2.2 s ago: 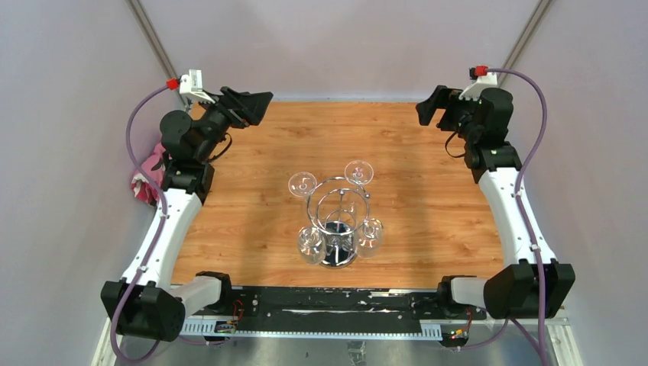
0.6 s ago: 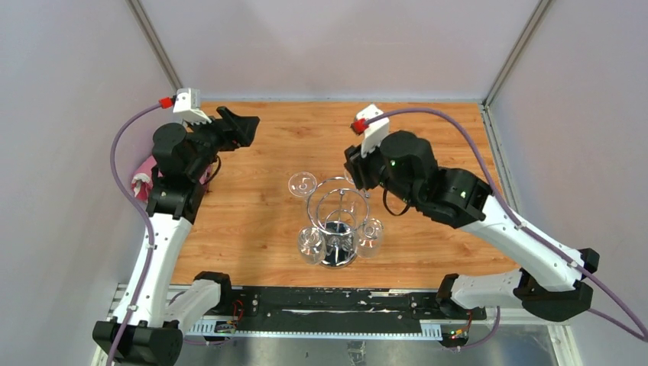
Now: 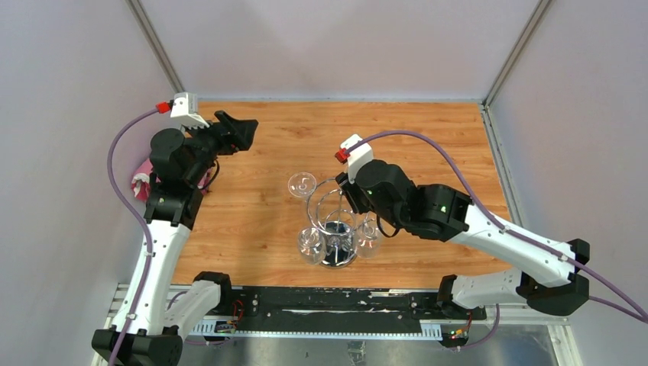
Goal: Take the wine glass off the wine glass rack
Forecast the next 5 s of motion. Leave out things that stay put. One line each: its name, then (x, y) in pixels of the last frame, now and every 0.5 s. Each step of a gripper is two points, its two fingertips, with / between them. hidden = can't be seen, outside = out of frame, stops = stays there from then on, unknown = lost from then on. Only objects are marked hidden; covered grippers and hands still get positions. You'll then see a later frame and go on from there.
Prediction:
chrome wine glass rack: (338, 220) (338, 220) (337, 220) (336, 217) (333, 193) (333, 168) (334, 150) stops
clear wine glass: (370, 237) (370, 237) (369, 236) (367, 233) (363, 210) (359, 181) (359, 162) stops
clear wine glass: (311, 245) (312, 245) (311, 243) (310, 238) (309, 210) (308, 180) (309, 160) stops
clear wine glass: (303, 186) (303, 186) (302, 185) (301, 181) (304, 155) (307, 129) (311, 110) (313, 107) (313, 107) hidden hidden
clear wine glass: hidden hidden (358, 173) (356, 171) hidden hidden hidden hidden (360, 104) stops
robot's left gripper: (231, 123)/(255, 120) (232, 126)/(256, 123) (231, 126)/(255, 123) (232, 129)/(256, 125) (234, 129)/(258, 125) (241, 127)/(264, 123) (244, 127)/(266, 123) (248, 129)/(267, 125) (269, 111)/(269, 111) (325, 99)/(328, 99) (335, 128)/(339, 129)
robot's right gripper: (344, 188)/(354, 181) (332, 192)/(342, 184) (334, 192)/(337, 190) (335, 184)/(338, 182) (335, 158)/(338, 156) (336, 129)/(339, 127) (338, 111)/(341, 110) (338, 111)/(349, 107) (384, 106)/(393, 104) (377, 149)/(406, 144) (369, 154)/(388, 157)

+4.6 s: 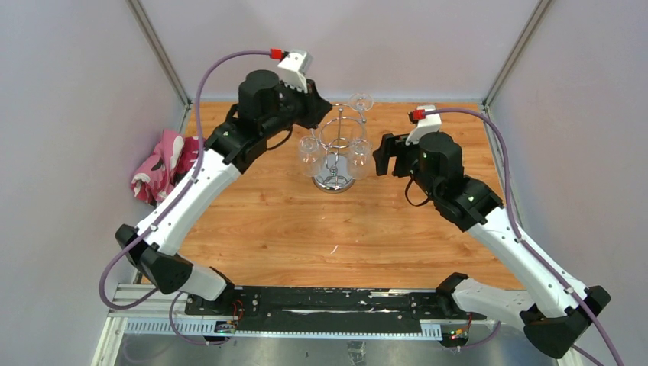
clear wine glass: (359, 159) (359, 159) (359, 159) (358, 159) (357, 159) (355, 157) (356, 157) (368, 161) (378, 162) (382, 138) (376, 115)
robot's left gripper: (327, 103)/(330, 104) (337, 128)/(341, 129) (348, 137)/(352, 139) (350, 139)/(353, 140) (350, 139)/(353, 140) (349, 139)/(352, 140) (349, 139)/(352, 140) (350, 139)/(353, 141) (342, 135)/(345, 136) (341, 140)/(348, 148) (342, 129)/(340, 135)
robot's right gripper: (376, 151)/(404, 147) (366, 152)/(384, 155) (357, 149)/(371, 153) (355, 149)/(364, 152) (357, 147)/(364, 150) (358, 145)/(359, 146) (359, 147)/(360, 147) (368, 149)/(368, 149) (382, 159)/(382, 159) (397, 137)/(398, 137) (381, 117)/(381, 117)

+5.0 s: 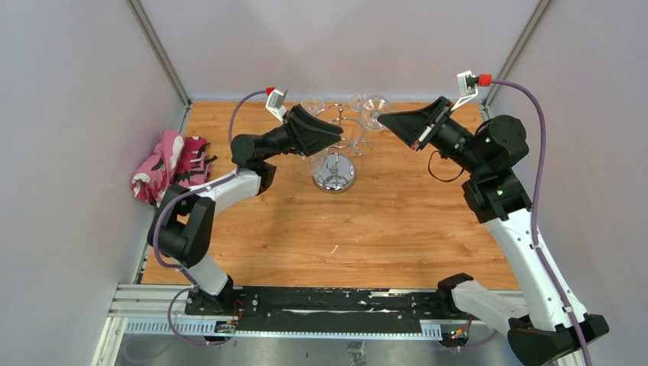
clear wine glass: (376, 113) (362, 106) (356, 113) (346, 122) (328, 130) (312, 130) (294, 129) (238, 98) (241, 118) (248, 138) (249, 145)
robot's left gripper: (342, 129)/(341, 135) (342, 120)/(339, 127) (341, 118)/(337, 125) (337, 117)/(334, 124) (314, 130)/(310, 139) (300, 143)/(299, 146) (297, 140)/(296, 143) (217, 78)/(220, 78) (255, 126)/(258, 126) (254, 130)/(257, 129) (253, 140)/(256, 139)
robot's right gripper: (381, 115)/(381, 115) (370, 105)/(370, 105) (370, 113)/(370, 113) (368, 119)/(368, 119) (355, 131)/(354, 131) (333, 128)/(333, 128) (336, 126)/(321, 129) (368, 115)/(364, 120) (412, 108)/(432, 109) (410, 120)/(434, 123) (409, 122)/(432, 124)

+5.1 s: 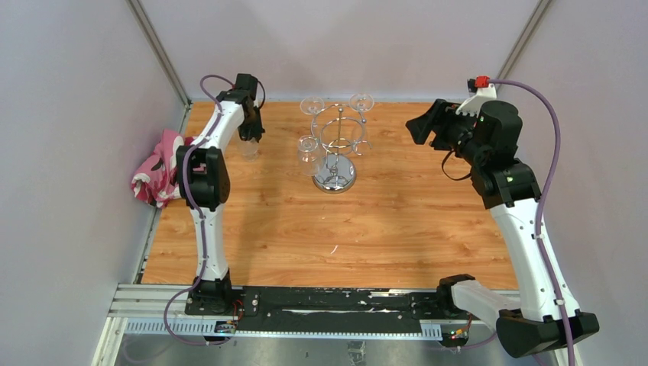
robot's left gripper: (253, 141)/(256, 140) (248, 139)/(258, 138) (237, 95)/(245, 92) (286, 138)/(293, 133) (293, 139)/(300, 133) (298, 143)/(305, 137) (300, 142)/(306, 136) (299, 140)/(306, 135) (304, 144)/(310, 139) (307, 144)/(312, 140) (311, 144)/(315, 141)
robot's right gripper: (409, 122)/(431, 124) (406, 121)/(428, 123) (403, 120)/(422, 122) (392, 120)/(410, 119) (394, 120)/(413, 119) (396, 122)/(415, 121) (397, 120)/(417, 119) (397, 120)/(416, 119) (397, 120)/(416, 119) (388, 125)/(402, 125) (339, 160)/(340, 160)

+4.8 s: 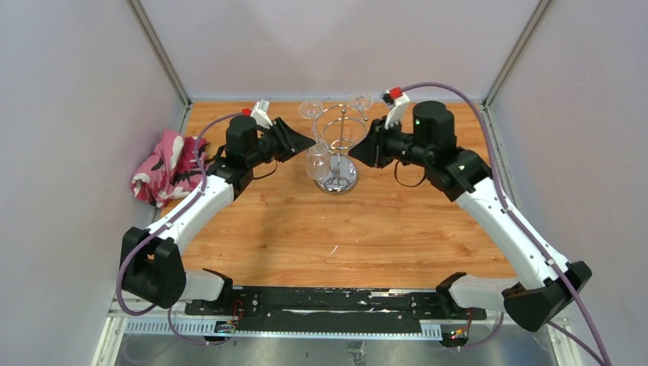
robot's left gripper: (311, 144)/(315, 141) (311, 144)/(315, 141) (311, 145)/(315, 142) (311, 146)/(315, 143) (313, 149)/(316, 147) (317, 155)/(320, 154) (297, 151)/(302, 149) (295, 154)/(301, 152) (298, 148)/(305, 145) stops
robot's right gripper: (350, 151)/(353, 149) (335, 163)/(335, 163) (328, 160)/(328, 160) (326, 159)/(326, 159) (327, 157)/(327, 157) (324, 153)/(324, 153) stops

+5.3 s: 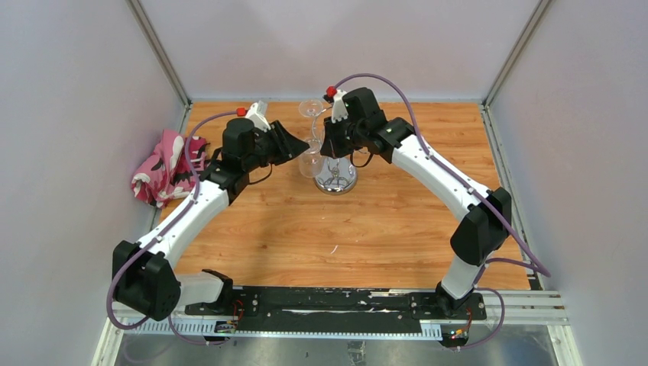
robot's right gripper: (321, 152)/(321, 152) (321, 153)/(321, 153) (319, 154)/(319, 154) (322, 153)/(322, 153) (326, 145)/(326, 145) (325, 140)/(325, 140) stops

